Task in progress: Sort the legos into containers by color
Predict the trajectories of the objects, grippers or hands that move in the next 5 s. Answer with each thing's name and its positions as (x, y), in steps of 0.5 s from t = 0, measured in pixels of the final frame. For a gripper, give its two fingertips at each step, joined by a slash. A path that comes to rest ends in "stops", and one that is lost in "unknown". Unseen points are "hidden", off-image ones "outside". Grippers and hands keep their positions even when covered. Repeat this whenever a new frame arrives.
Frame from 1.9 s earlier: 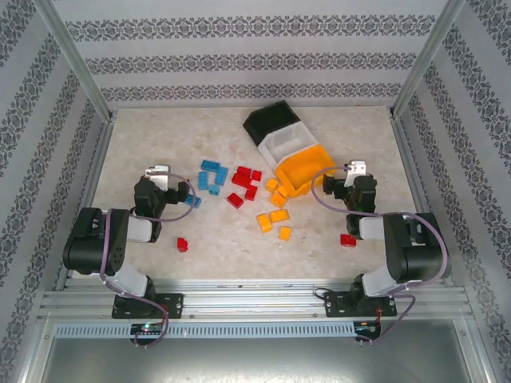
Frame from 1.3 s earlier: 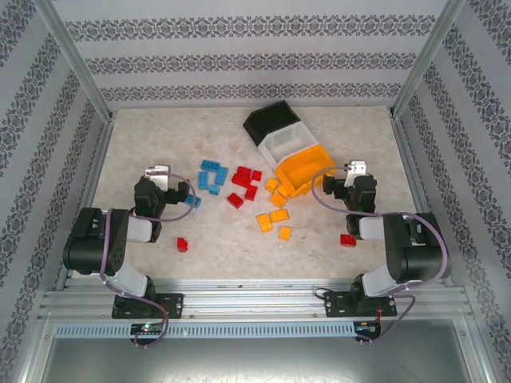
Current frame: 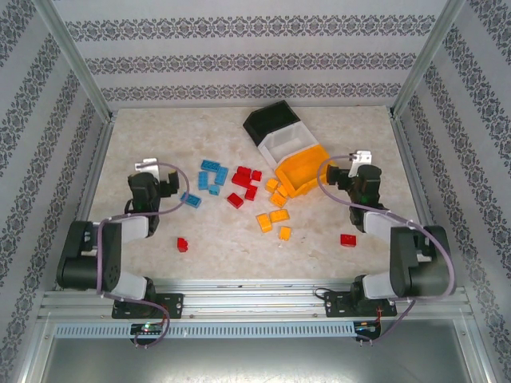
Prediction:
red rectangular lego brick: (348, 240) (348, 240) (348, 240) (348, 240) (346, 239) (343, 238) (339, 216) (331, 178) (314, 168) (310, 168) (310, 168)
robot's left gripper: (142, 174)/(170, 172) (132, 161)/(159, 149) (165, 185)/(191, 175) (169, 189)/(194, 177) (171, 193)/(195, 180) (172, 196)/(195, 182) (172, 196)/(195, 182) (174, 198)/(197, 185) (172, 211)/(196, 197) (168, 228)/(192, 216) (174, 241)/(194, 233)
robot's right gripper: (334, 165)/(362, 166) (352, 140)/(375, 156) (341, 214)/(364, 231) (336, 225)/(358, 239) (332, 231)/(353, 243) (334, 233)/(348, 240) (333, 228)/(345, 235) (324, 170)/(336, 178) (307, 163)/(318, 170) (302, 162)/(317, 171) (304, 155)/(320, 164)

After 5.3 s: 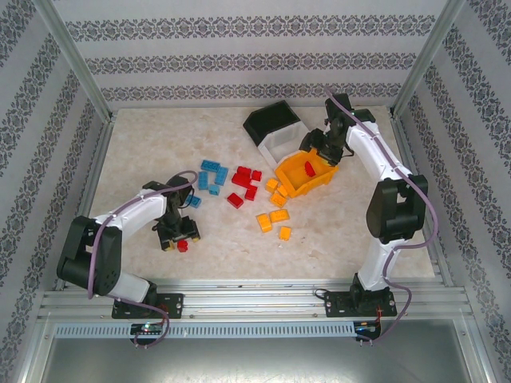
red curved lego brick: (182, 244) (184, 240) (185, 235) (242, 173) (289, 167) (299, 176) hidden hidden hidden hidden (299, 180)
small yellow lego brick: (285, 233) (285, 233) (285, 233) (285, 233) (285, 233) (285, 233) (285, 233) (285, 233) (286, 233) (286, 178) (291, 135)
robot's left gripper: (174, 247)/(193, 241) (178, 251)/(188, 247) (187, 235)/(192, 233) (246, 157)/(250, 155) (294, 164)/(298, 161) (287, 168)/(299, 162) (223, 181)/(238, 177) (212, 195)/(228, 189) (212, 194)/(227, 189) (209, 197)/(224, 191) (204, 202)/(220, 197)
robot's right gripper: (305, 152)/(321, 161) (304, 154)/(321, 164) (307, 157)/(323, 167) (326, 181)/(342, 192) (329, 196)/(345, 209) (308, 206)/(326, 216) (277, 224)/(296, 228) (277, 230)/(293, 232) (281, 230)/(290, 231) (284, 160)/(292, 163) (289, 133)/(296, 136)

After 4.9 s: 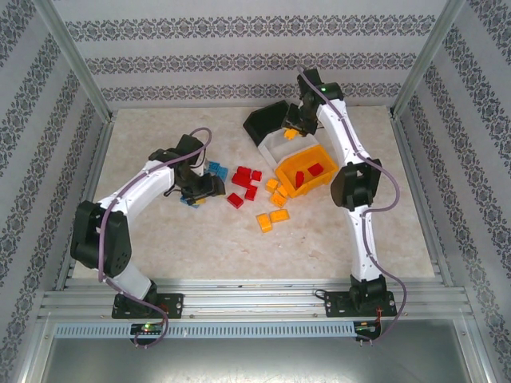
small yellow lego brick: (290, 133) (292, 142) stops
long yellow lego brick: (264, 223) (264, 223) (264, 223) (264, 223) (265, 223) (266, 223) (252, 226) (251, 227) (252, 226) (247, 227) (243, 226)
long yellow lego brick: (279, 215) (279, 215) (279, 215) (279, 215) (279, 215) (279, 215) (267, 220) stops
robot's left gripper: (205, 200)/(221, 195) (197, 206)/(214, 201) (204, 199)/(220, 194) (233, 215)/(248, 212) (261, 222)/(277, 219) (258, 221)/(272, 220) (241, 225)/(259, 225) (236, 230)/(255, 229) (239, 231)/(256, 230) (239, 230)/(256, 230) (240, 229)/(249, 230)
robot's right gripper: (288, 129)/(295, 132) (289, 133)/(300, 139) (294, 136)/(307, 142) (287, 180)/(304, 186) (294, 197)/(310, 203) (289, 204)/(304, 210) (287, 206)/(303, 213) stops

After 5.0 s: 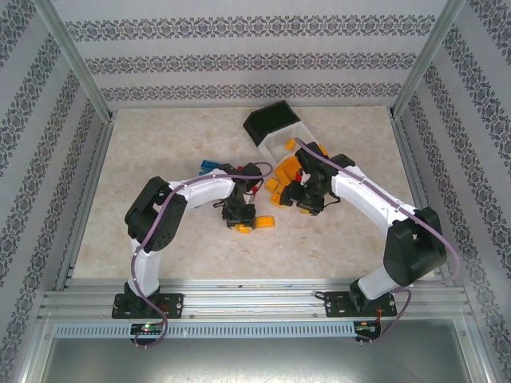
red rectangular lego brick: hidden (315, 169) (316, 170) (317, 171) (317, 171) (317, 171) (317, 171) (317, 171) (317, 171) (318, 173) (321, 178)
small yellow lego brick: (290, 144) (290, 144) (291, 145) (291, 145) (292, 145) (292, 145) (292, 144) (292, 144) hidden (293, 148) (298, 155)
long yellow lego brick: (243, 226) (260, 176) (277, 152) (287, 151) (288, 151) (288, 151) (289, 151) (289, 151) hidden (291, 154) (294, 159)
long yellow lego brick: (265, 222) (265, 222) (265, 222) (265, 222) (265, 222) (265, 222) (265, 222) (274, 196) (285, 154) (288, 145) (289, 156)
orange plastic bin: (306, 171) (306, 171) (307, 171) (307, 172) (307, 172) (307, 172) (307, 172) (307, 172) (307, 172) (308, 174) (310, 182)
robot's left gripper: (240, 229)/(248, 229) (251, 174)/(259, 173) (282, 155)/(288, 151) (282, 153)/(292, 144) (247, 155)/(261, 149) (187, 188)/(202, 179) (183, 187)/(197, 179) (183, 188)/(198, 180) (179, 208)/(195, 198) stops
robot's right gripper: (285, 205)/(301, 211) (302, 195)/(317, 203) (309, 197)/(323, 207) (303, 202)/(318, 210) (273, 220)/(295, 223) (256, 220)/(277, 219) (257, 225)/(275, 224) (262, 211)/(278, 210) (278, 143)/(293, 146) (282, 140)/(299, 142) (282, 154)/(301, 156)

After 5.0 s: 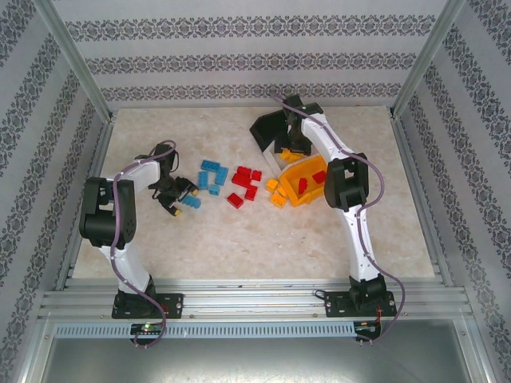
red rectangular lego brick: (320, 177) (327, 197) stops
red curved lego brick: (303, 186) (308, 204) stops
small yellow lego brick: (297, 154) (308, 168) (308, 168) (308, 168) (308, 168) hidden hidden hidden hidden hidden (308, 168)
long yellow lego brick: (294, 158) (303, 174) (303, 174) (303, 174) (303, 174) hidden (303, 174) (303, 174) (303, 174) hidden (303, 174)
long yellow lego brick: (288, 155) (292, 172) (292, 172) (292, 172) (292, 172) (292, 172) hidden hidden hidden (292, 172) (292, 172)
long blue lego brick: (191, 201) (187, 206) (192, 192) (255, 142) (289, 141) (293, 145) hidden hidden hidden (289, 145) (289, 145)
long blue lego brick: (203, 180) (203, 180) (203, 180) (203, 180) hidden (203, 180) (203, 180) (203, 180) (201, 181) (237, 148) (280, 143)
black plastic bin: (278, 128) (289, 141) stops
white plastic bin: (292, 153) (303, 168) stops
orange plastic bin: (310, 180) (317, 199) stops
robot's left gripper: (181, 210)/(194, 196) (182, 210)/(188, 202) (188, 193)/(192, 188) (261, 135)/(264, 130) (280, 141)/(285, 131) (215, 152)/(226, 141) (199, 180)/(212, 176) (197, 181)/(209, 178) (198, 183)/(205, 181) (234, 150)/(240, 145) (277, 143)/(283, 135)
robot's right gripper: (282, 153)/(300, 154) (289, 170)/(309, 172) (303, 161)/(323, 168) (315, 169)/(332, 181) (312, 173)/(330, 183) (264, 181)/(284, 185) (259, 185)/(279, 190) (261, 188)/(281, 192) (262, 184)/(282, 189) (296, 180)/(315, 190) (310, 180)/(327, 192)

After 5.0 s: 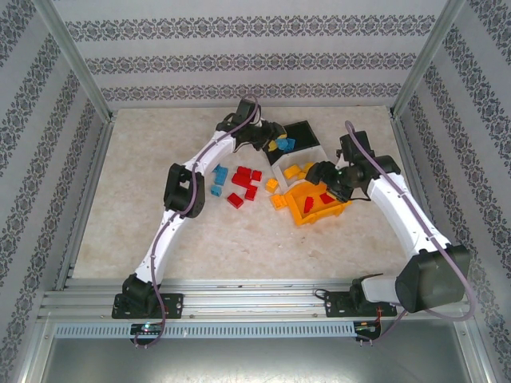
long blue lego brick: (280, 143) (301, 142) hidden hidden hidden hidden (303, 143) (303, 143) (303, 143) hidden hidden
long blue lego brick: (210, 166) (210, 166) (210, 166) (210, 166) (209, 165) (206, 166) (243, 149) (289, 142) (293, 139) (291, 138) hidden
robot's left gripper: (277, 143)/(283, 135) (267, 146)/(277, 137) (200, 154)/(219, 150) (198, 166)/(218, 164) (200, 168)/(217, 167) (203, 168)/(210, 168) (245, 146)/(250, 142) (284, 143)/(290, 133) (275, 141)/(284, 130) (216, 160)/(231, 153) (198, 188)/(214, 181)
robot's right gripper: (310, 180)/(327, 192) (304, 185)/(322, 196) (273, 187)/(292, 194) (275, 188)/(294, 195) (275, 185)/(294, 193) (274, 186)/(294, 193) (303, 181)/(321, 192) (309, 186)/(327, 198) (290, 186)/(309, 194) (262, 193)/(281, 195) (263, 185)/(280, 193)

